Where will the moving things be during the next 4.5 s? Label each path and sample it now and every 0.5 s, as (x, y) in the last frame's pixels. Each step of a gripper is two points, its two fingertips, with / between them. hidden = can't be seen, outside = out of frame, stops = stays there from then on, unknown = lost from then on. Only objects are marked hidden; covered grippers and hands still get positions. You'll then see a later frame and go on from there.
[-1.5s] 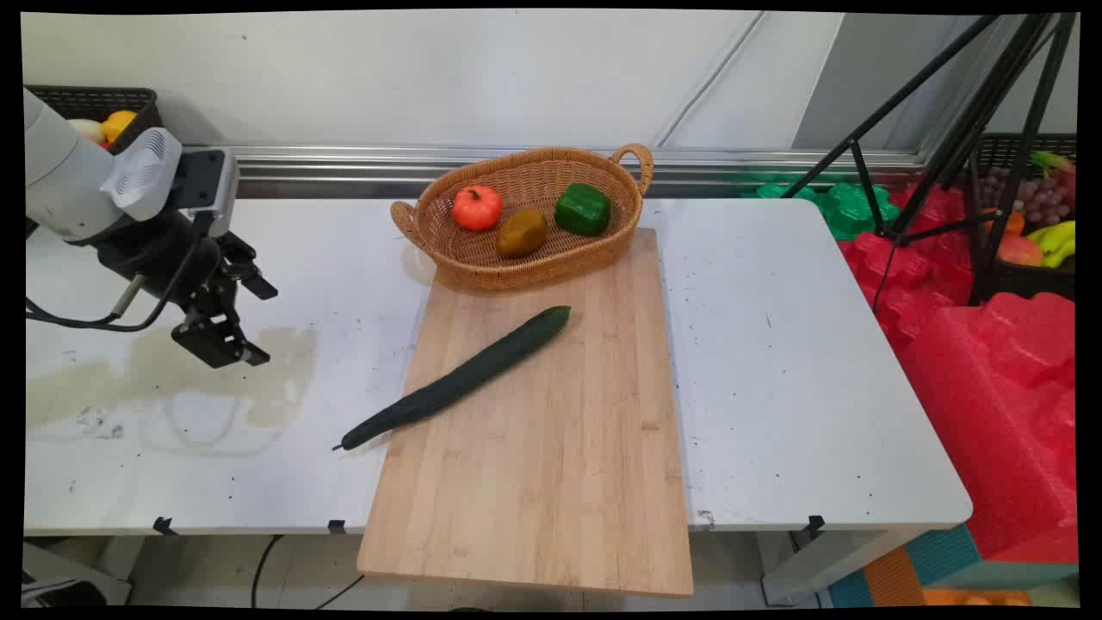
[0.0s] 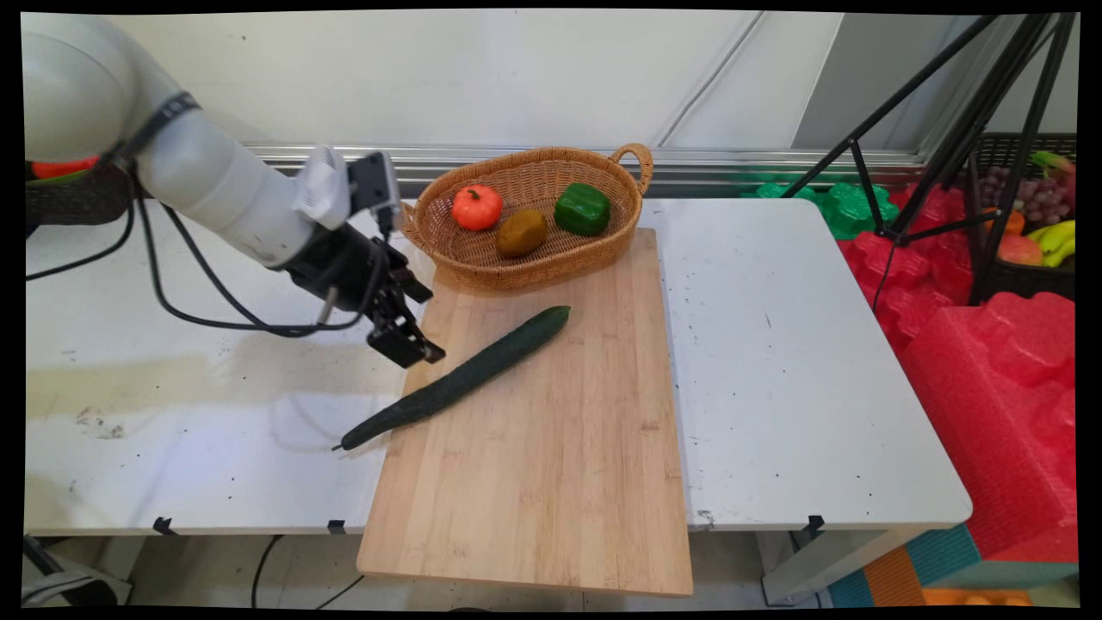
dark green cucumber: (458, 381) (459, 380) (460, 379) (464, 374) (493, 297) (518, 228) (525, 186) (532, 144) (524, 156) (515, 176)
robot gripper: (429, 294)/(441, 356) (442, 319)/(453, 367) (456, 344)/(465, 378) (470, 362)/(479, 382) (499, 286)/(508, 308) (524, 217)/(533, 239) (535, 175)/(536, 194) (545, 132)/(538, 149) (539, 143)/(530, 158) (530, 162)/(522, 177)

